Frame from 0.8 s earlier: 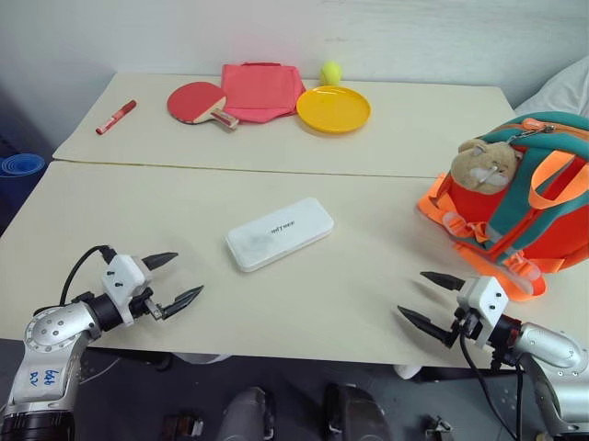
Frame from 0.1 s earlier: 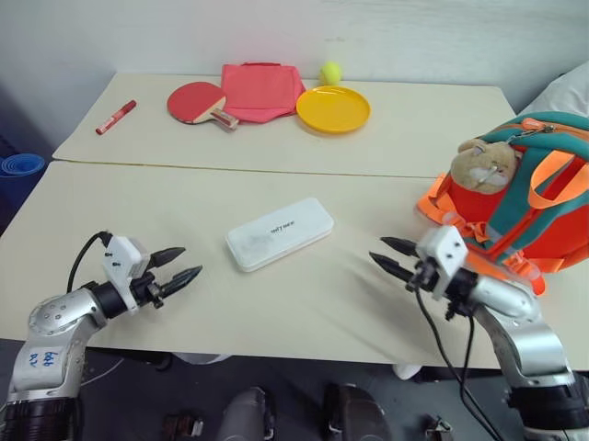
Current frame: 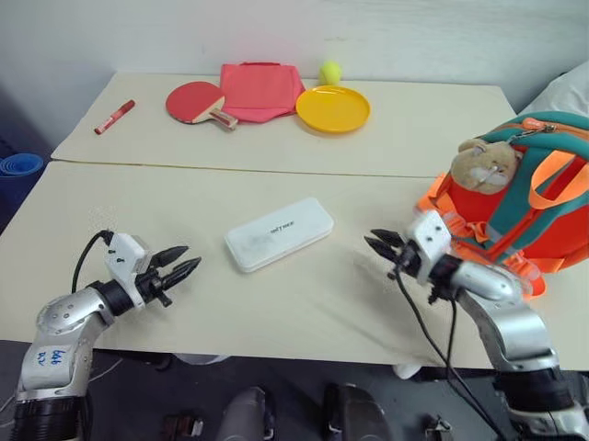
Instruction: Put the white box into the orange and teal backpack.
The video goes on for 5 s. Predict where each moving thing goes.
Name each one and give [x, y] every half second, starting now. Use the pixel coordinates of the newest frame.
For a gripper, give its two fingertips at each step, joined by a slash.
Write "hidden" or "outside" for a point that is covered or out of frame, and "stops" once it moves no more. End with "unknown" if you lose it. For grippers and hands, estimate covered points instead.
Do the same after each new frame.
white plastic box: [280, 234] [280, 239] [280, 243] [286, 257] [309, 290] [318, 303] [320, 303] [318, 300] [312, 297] [310, 297] [309, 287]
left gripper: [190, 247]/[202, 258] [202, 250]/[210, 258] [215, 253]/[219, 259] [228, 262]/[230, 266] [246, 284]/[248, 288] [226, 288]/[238, 302] [253, 290]/[252, 298] [279, 290]/[270, 294] [295, 291]/[286, 294] [294, 297]/[288, 298] [287, 291]/[282, 288]
right gripper: [370, 231]/[364, 236] [358, 232]/[353, 237] [346, 233]/[343, 237] [343, 246]/[341, 249] [372, 295]/[370, 299] [391, 322]/[388, 327] [389, 313]/[387, 316] [383, 302]/[380, 306] [375, 300]/[373, 305] [391, 305]/[384, 310] [464, 264]/[434, 273]

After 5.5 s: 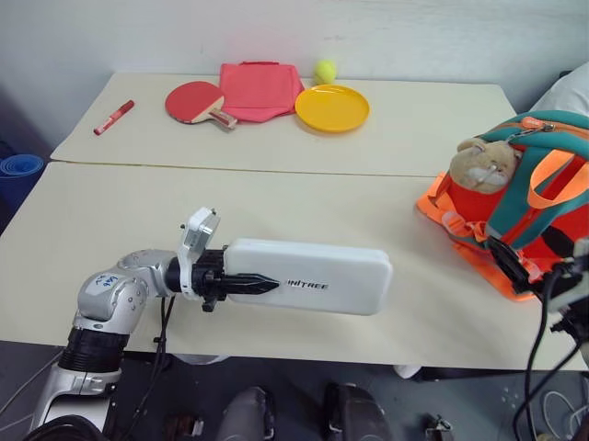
white plastic box: [307, 277] [266, 255] [212, 226] [231, 201] [274, 190] [333, 199] hidden hidden hidden hidden hidden
orange and teal backpack: [526, 198] [510, 191] [429, 209] [408, 221] [412, 230] [418, 236] [412, 234] [411, 230] [413, 234] [407, 233] [403, 232]
beige plush keychain: [483, 166] [449, 155] [341, 191] [330, 221] [343, 236] [348, 243] [337, 248] [341, 238] [353, 248] [306, 211] [263, 186]
left gripper: [280, 284]/[277, 277] [246, 265]/[243, 258] [199, 236]/[196, 229] [215, 216]/[213, 209] [254, 206]/[253, 197] [311, 214]/[314, 194] [326, 230]/[333, 190] [321, 247]/[327, 196] [339, 268]/[338, 223] [296, 224]/[293, 195] [255, 191]/[251, 175]
right gripper: [537, 223]/[485, 236] [454, 196]/[426, 202] [358, 242]/[343, 251] [362, 266]/[353, 275] [382, 280]/[376, 287] [387, 287]/[381, 294] [381, 280]/[374, 287] [376, 274]/[370, 281] stops

